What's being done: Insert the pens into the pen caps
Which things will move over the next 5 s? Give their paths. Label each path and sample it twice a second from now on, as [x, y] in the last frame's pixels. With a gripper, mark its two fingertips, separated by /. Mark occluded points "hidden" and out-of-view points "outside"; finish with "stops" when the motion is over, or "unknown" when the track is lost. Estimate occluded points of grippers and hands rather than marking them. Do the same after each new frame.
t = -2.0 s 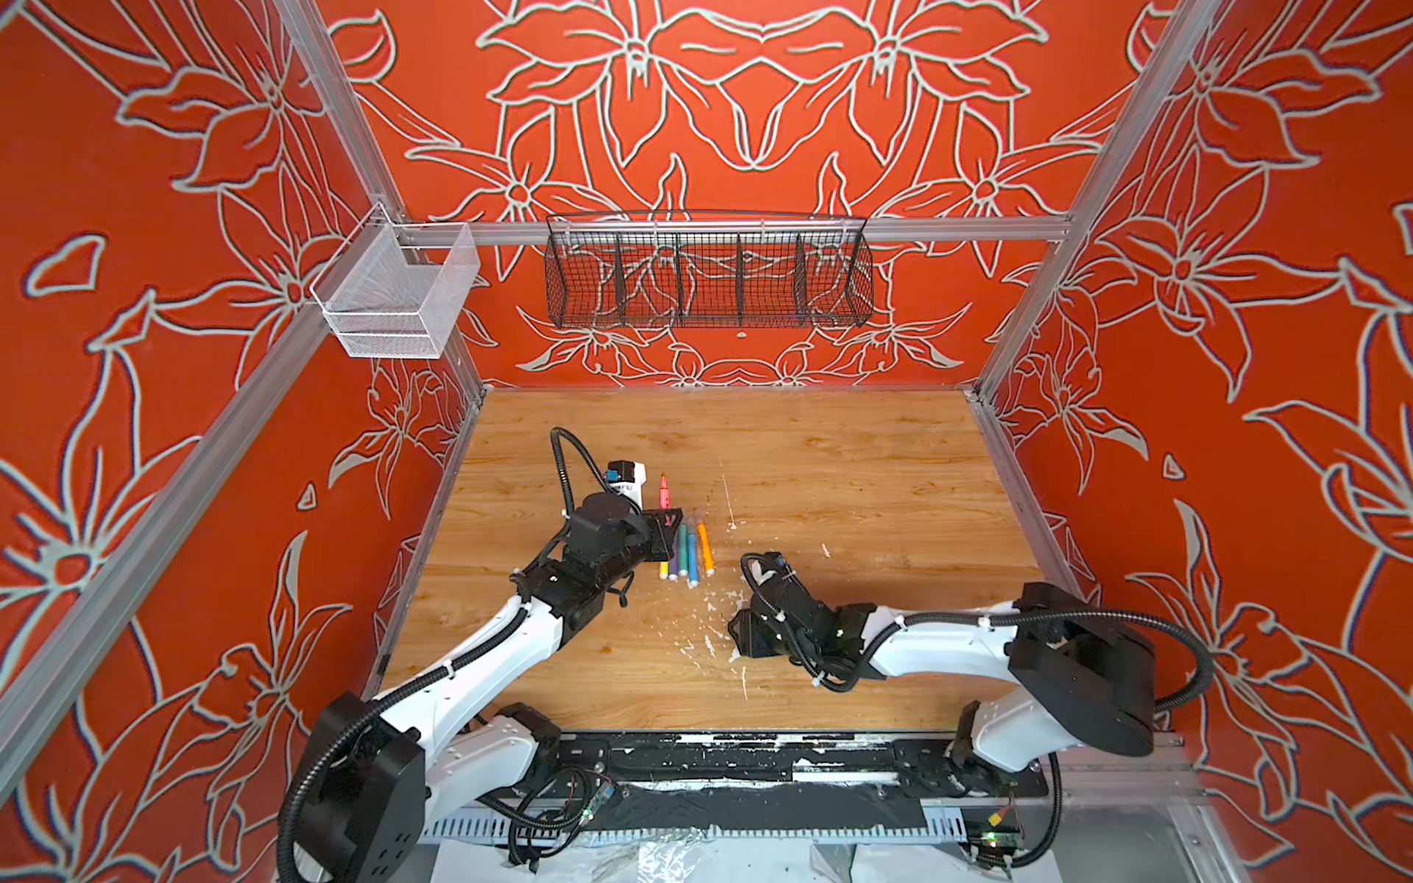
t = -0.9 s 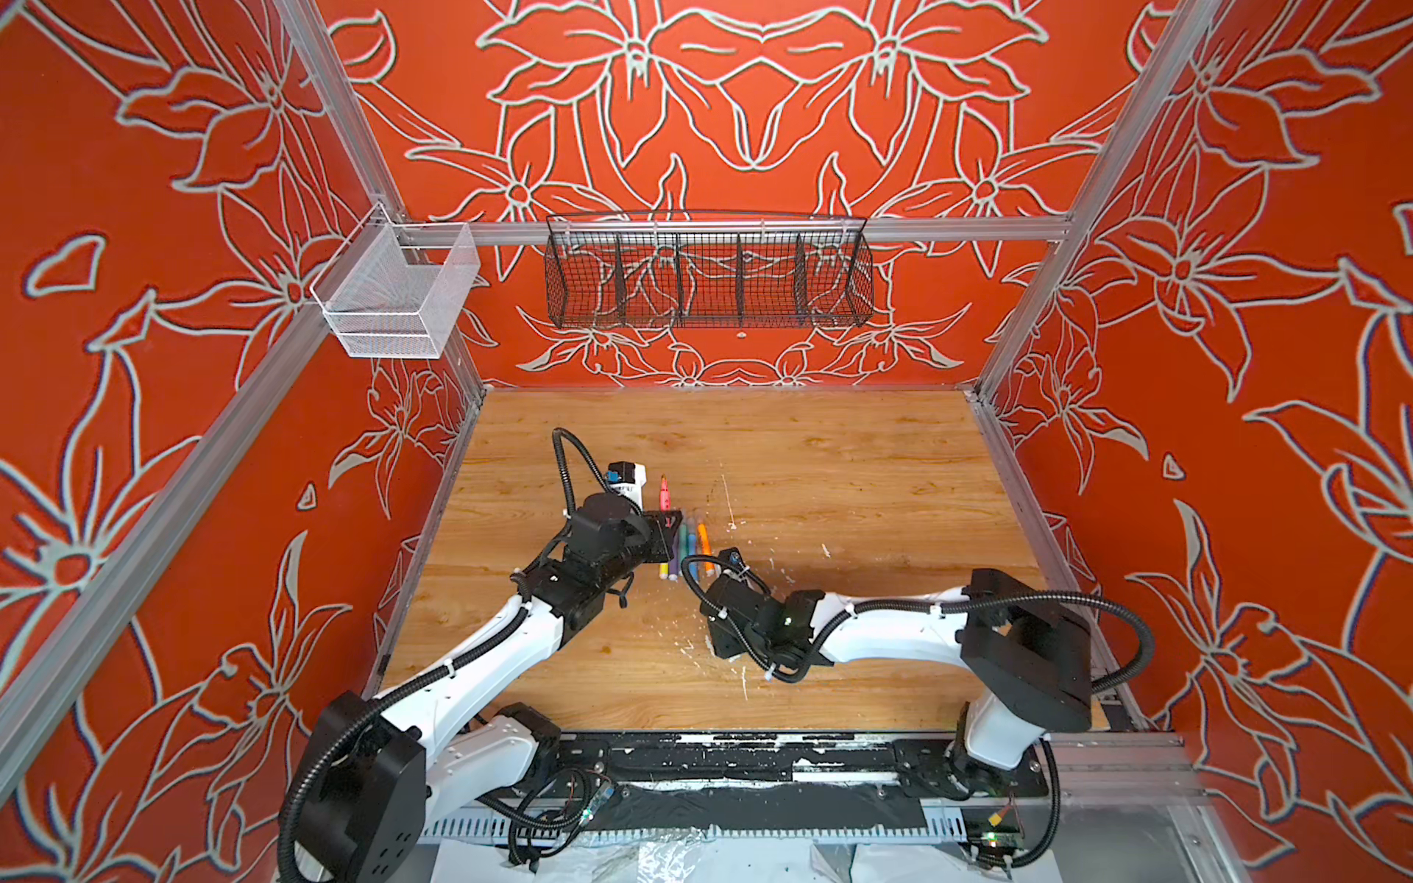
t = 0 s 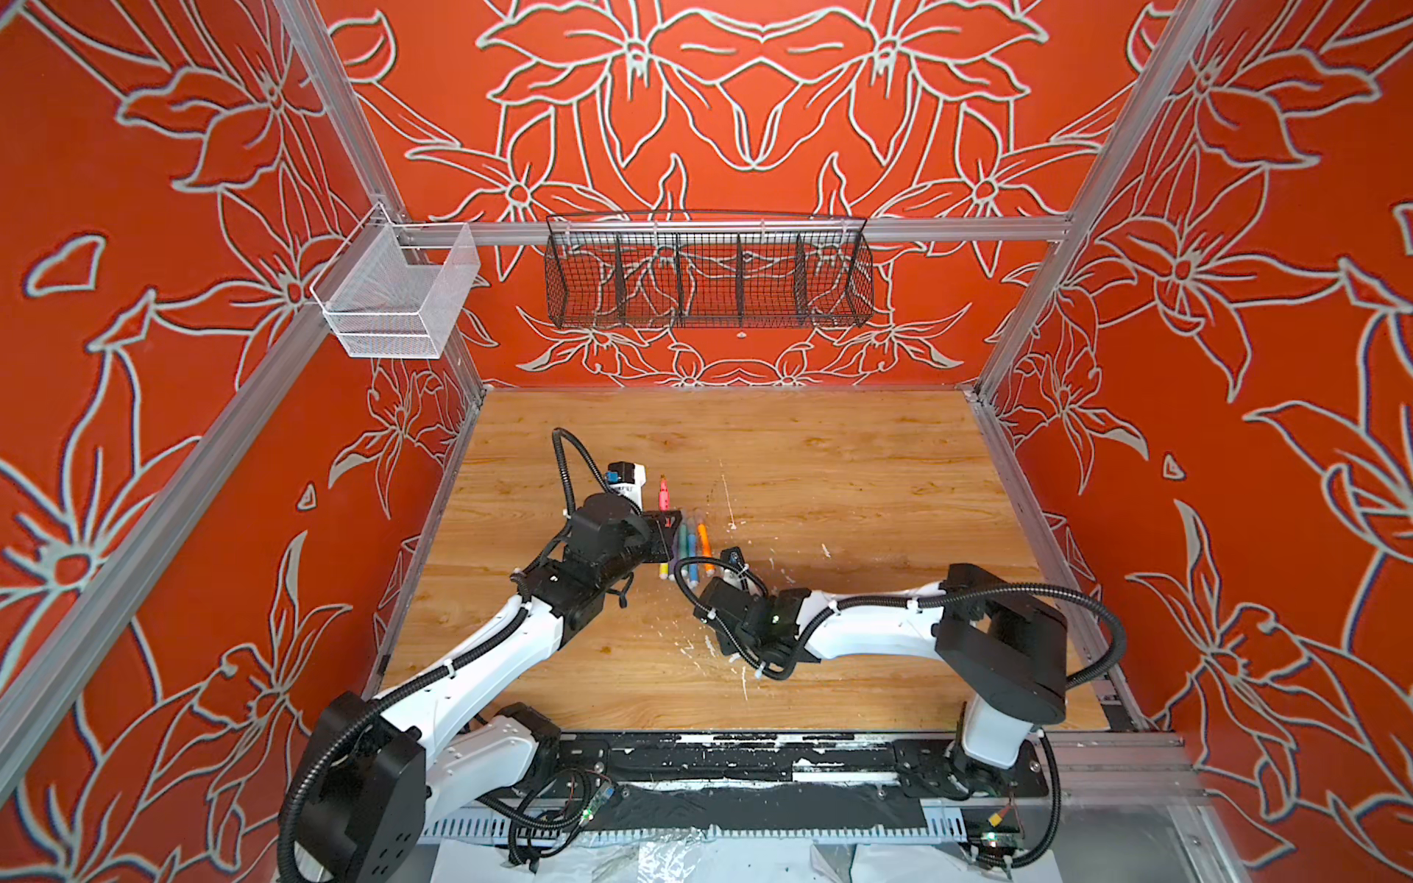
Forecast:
pink pen: [665, 508] [665, 508] [665, 508] [677, 510] [710, 530] [737, 549] [737, 550] [737, 549] [736, 548] [730, 552] [719, 558]
robot's left gripper: [672, 516]/[678, 515] [672, 516]/[678, 515] [672, 516]/[678, 515] [677, 516]/[683, 516] [728, 537]/[733, 540] [749, 553]/[755, 558] [751, 555]/[756, 560] [752, 554]/[757, 559] [750, 550]/[755, 555] [743, 554]/[748, 558] [734, 562]/[738, 566]
robot's right gripper: [727, 619]/[743, 614] [726, 613]/[744, 609] [726, 606]/[734, 604] [743, 606]/[751, 604] [789, 552]/[797, 552] [801, 506]/[808, 506] [764, 493]/[770, 491] [753, 483]/[760, 482] [749, 486]/[754, 485] [737, 503]/[742, 502] [725, 517]/[729, 516]

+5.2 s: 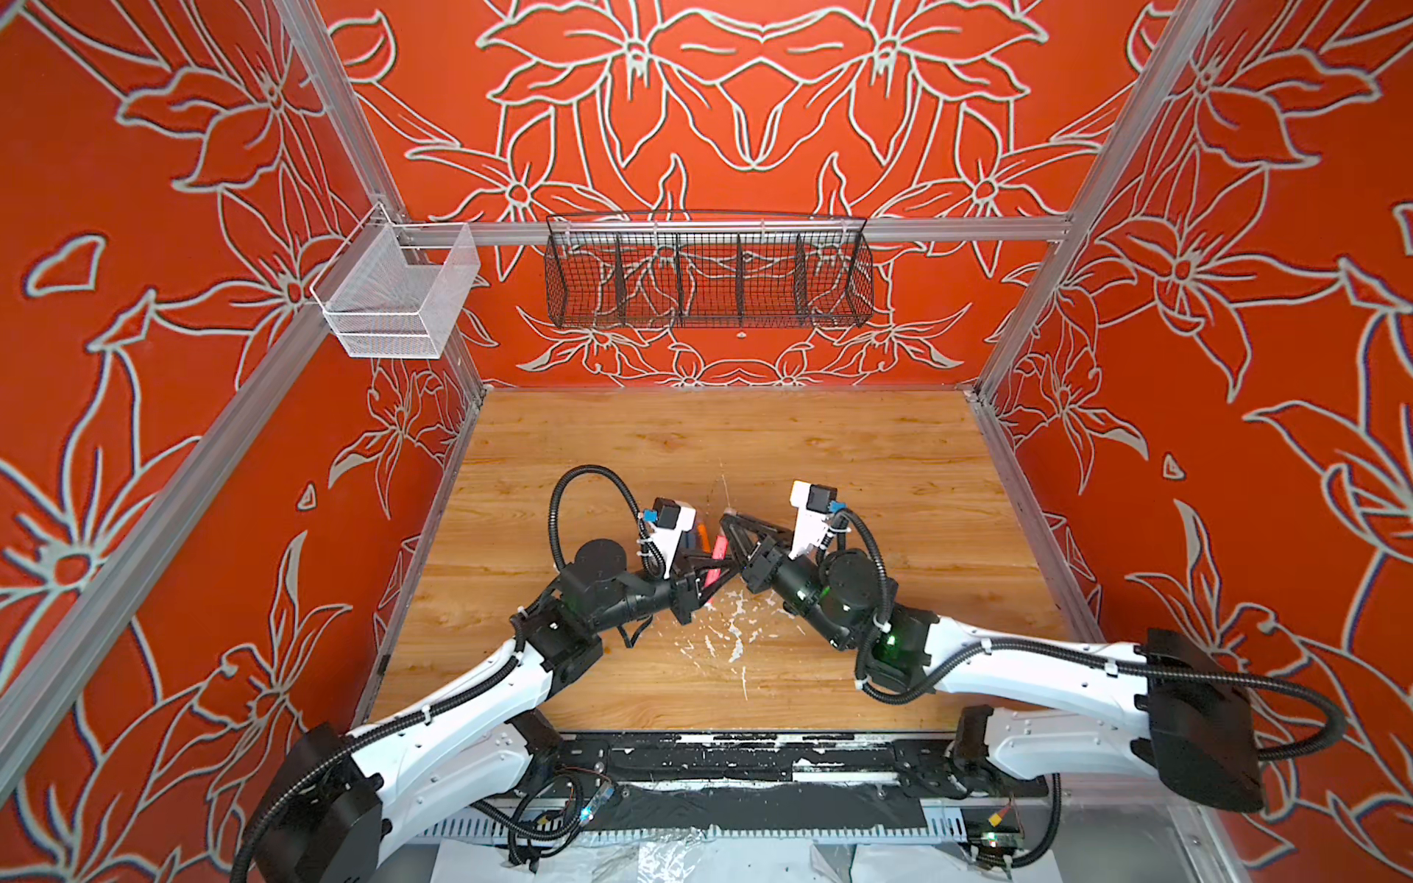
pink pen: [715, 561] [718, 546] [721, 549] [722, 550] [722, 550] [724, 538] [726, 519] [715, 525] [704, 533] [696, 536] [677, 536]
clear pen cap: [724, 525] [727, 513] [732, 518] [733, 519] [735, 513] [737, 505] [739, 491] [729, 496] [720, 505] [714, 509] [695, 510]
robot's left gripper: [732, 561]/[736, 565] [733, 553]/[738, 558] [739, 553]/[743, 559] [738, 553]/[743, 558] [738, 553]/[743, 559] [732, 546]/[737, 551] [739, 517]/[744, 522] [729, 527]/[733, 532] [716, 522]/[720, 528] [713, 526]/[716, 533] [695, 519]/[699, 524]
robot's right gripper: [720, 522]/[728, 520] [728, 509]/[751, 506] [710, 500]/[723, 498] [708, 503]/[723, 500] [712, 493]/[720, 491] [710, 494]/[716, 493] [721, 466]/[726, 466] [706, 479]/[712, 479] [692, 483]/[698, 482] [692, 492]/[698, 490] [662, 488]/[668, 487]

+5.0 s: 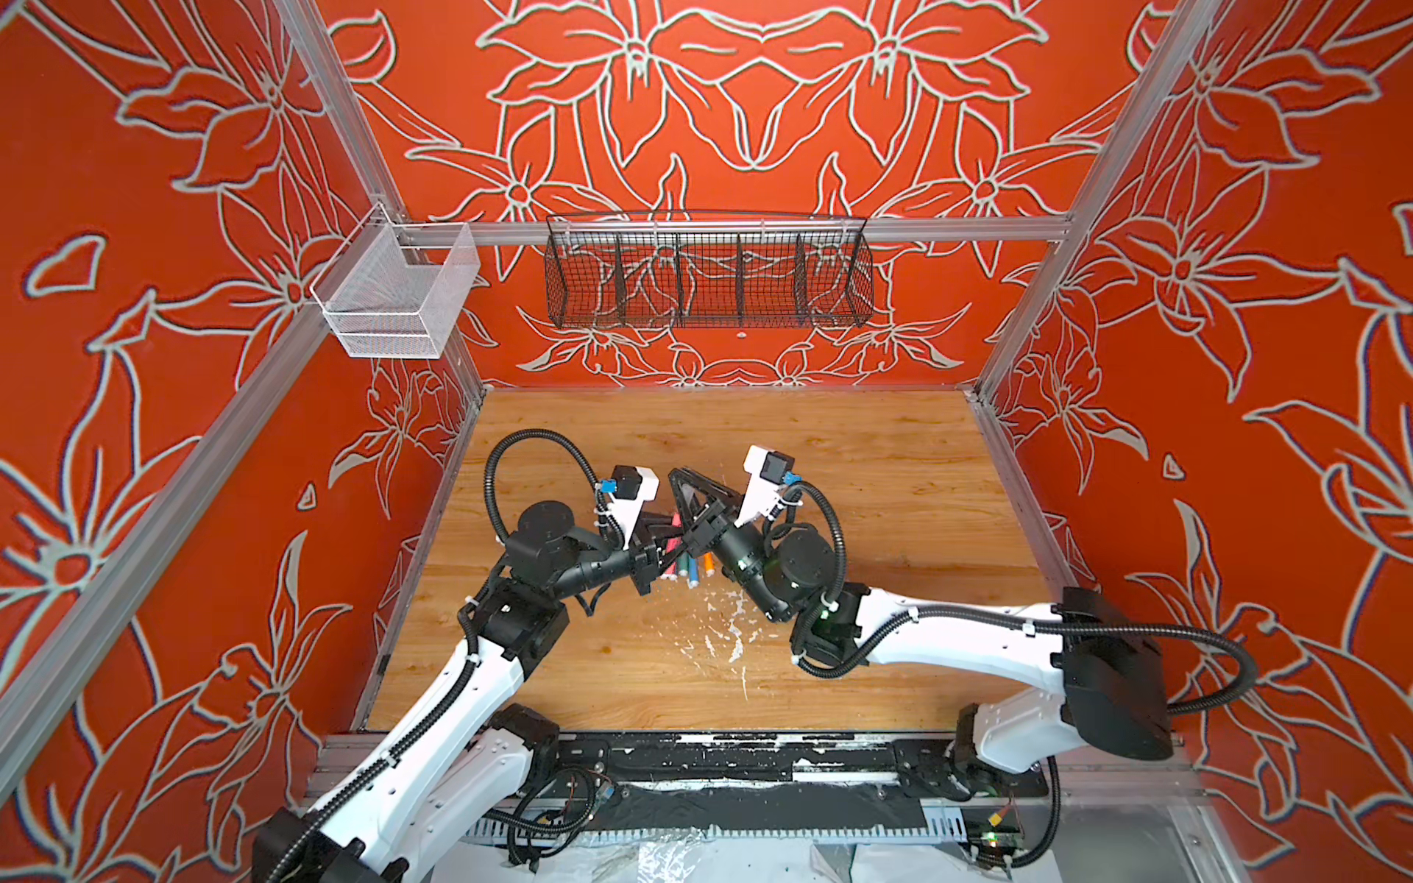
pink pen: [676, 536] [651, 488] [622, 511] [622, 569] [633, 569] [647, 553] stops
clear pen cap: [693, 510] [655, 459] [620, 470] hidden hidden hidden hidden [647, 523] stops
robot's left gripper: [694, 518]/[698, 523] [695, 514]/[700, 519] [627, 502]/[634, 501] [617, 560]/[625, 558] [634, 562]/[641, 560] [649, 549]/[656, 547] [628, 547]/[661, 539] [555, 529]/[610, 515] [500, 573]/[557, 549] [518, 548]/[574, 533] [532, 527]/[585, 518]
robot's right gripper: [661, 488]/[666, 487] [671, 510]/[682, 507] [747, 513]/[791, 497] [875, 482]/[939, 494] [913, 499]/[975, 514] [931, 517]/[991, 533] [939, 521]/[997, 538] [942, 515]/[1001, 534] [916, 514]/[974, 524] [891, 519]/[945, 520] [893, 523]/[946, 524]

